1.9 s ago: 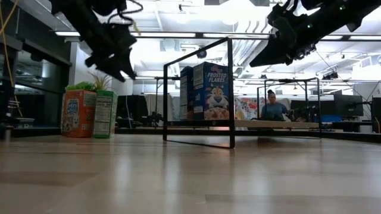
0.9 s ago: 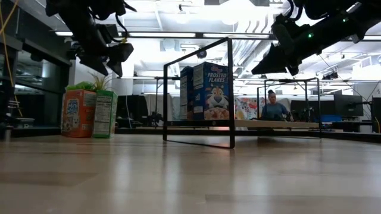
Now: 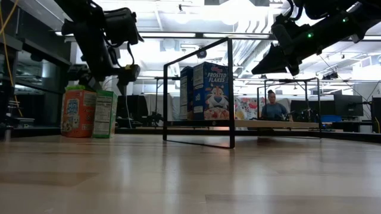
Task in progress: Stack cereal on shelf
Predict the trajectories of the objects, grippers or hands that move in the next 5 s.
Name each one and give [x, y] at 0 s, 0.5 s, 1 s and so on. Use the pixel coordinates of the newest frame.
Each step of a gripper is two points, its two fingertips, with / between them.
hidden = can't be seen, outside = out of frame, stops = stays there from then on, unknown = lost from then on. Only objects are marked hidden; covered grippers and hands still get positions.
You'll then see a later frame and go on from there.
green Apple Jacks cereal box: [105, 114] [105, 114] [105, 114] [111, 108] [117, 101] [150, 66] [195, 59] [219, 73] [227, 80] [227, 94] [229, 93]
robot's left gripper: [104, 94]/[124, 95] [102, 96]/[123, 97] [102, 97]/[123, 97] [102, 97]/[121, 97] [110, 94]/[120, 94] [142, 49]/[151, 50] [186, 48]/[192, 46] [216, 62]/[222, 58] [219, 65]/[226, 62] [222, 76]/[229, 74] [223, 76]/[230, 73]
robot's right gripper: [252, 72]/[252, 72] [253, 72]/[253, 72] [253, 73]/[253, 73] [251, 77]/[251, 77] [251, 75]/[251, 75] [248, 69]/[248, 69] [240, 39]/[240, 39] [240, 29]/[240, 29] [242, 22]/[242, 22] stops

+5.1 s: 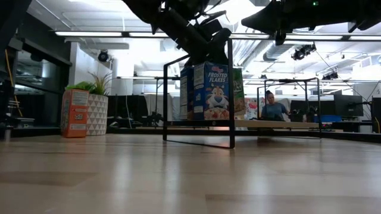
robot's left gripper: [224, 75]/[231, 73] [223, 76]/[231, 72] [221, 71]/[231, 66] [175, 38]/[183, 33] [139, 16]/[139, 1] [137, 11]/outside [135, 6]/outside stops
robot's right gripper: [242, 22]/[242, 22] [242, 22]/[242, 22] [242, 22]/[242, 22] [242, 24]/[242, 24] [242, 16]/[242, 16] outside outside outside outside outside outside

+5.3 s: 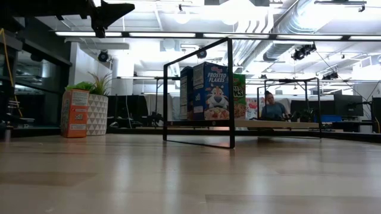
green Apple Jacks cereal box: hidden hidden hidden hidden hidden [292, 10] [276, 71] [257, 89] [252, 90] [248, 91] [245, 92]
robot's right gripper: outside outside outside outside outside outside [284, 67]/[277, 65] [262, 82]/[257, 81] [252, 84]/[248, 83] [251, 84]/[245, 82] [255, 84]/[247, 81]

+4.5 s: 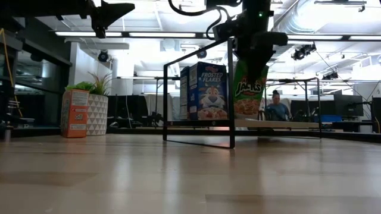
robot's left gripper: [135, 6]/outside [135, 6]/outside [135, 6]/outside [135, 6]/outside [135, 8]/outside [136, 14]/outside [136, 9]/outside [136, 9]/outside [136, 9]/outside [136, 16]/outside [137, 30]/[144, 18]
robot's right gripper: [251, 84]/[245, 82] [255, 84]/[247, 81] [255, 84]/[246, 80] [250, 68]/[243, 66] [261, 58]/[254, 59] [278, 71]/[277, 71] [260, 91]/[260, 91] [256, 94]/[256, 94] [258, 95]/[258, 95] [273, 51]/[273, 51] [268, 37]/[268, 37]

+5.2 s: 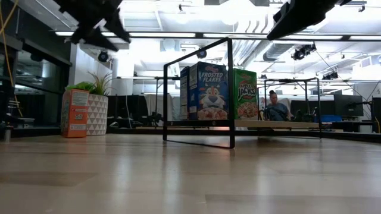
robot's left gripper: [119, 50]/[130, 43] [80, 78]/[96, 72] [76, 82]/[94, 78] [102, 27]/[114, 24] [103, 6]/[115, 1] [100, 8]/[114, 6] [104, 20]/[120, 17] [62, 72]/[86, 73] [63, 90]/[89, 85] [66, 97]/[92, 94] [65, 102]/[89, 100]
robot's right gripper: [268, 38]/[268, 38] [269, 39]/[269, 39] [269, 39]/[269, 39] [269, 39]/[269, 39] [269, 39]/[269, 39] [269, 39]/[269, 39] [268, 45]/[268, 45] [268, 58]/[268, 58] stops

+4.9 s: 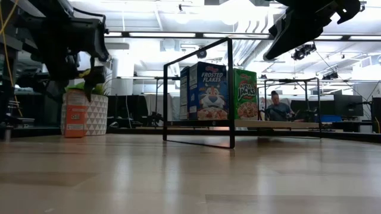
orange Mini-Wheats cereal box: [76, 114] [76, 111] [114, 60] [135, 15] [145, 2] [147, 0] [148, 0] [152, 0] [152, 0] [166, 0] [188, 0]
robot's left gripper: [64, 101]/[90, 100] [71, 100]/[86, 99] [113, 51]/[121, 48] outside outside outside outside outside outside outside outside
robot's right gripper: [267, 57]/[267, 57] [267, 57]/[267, 57] [259, 47]/[259, 47] outside outside outside outside outside outside outside outside

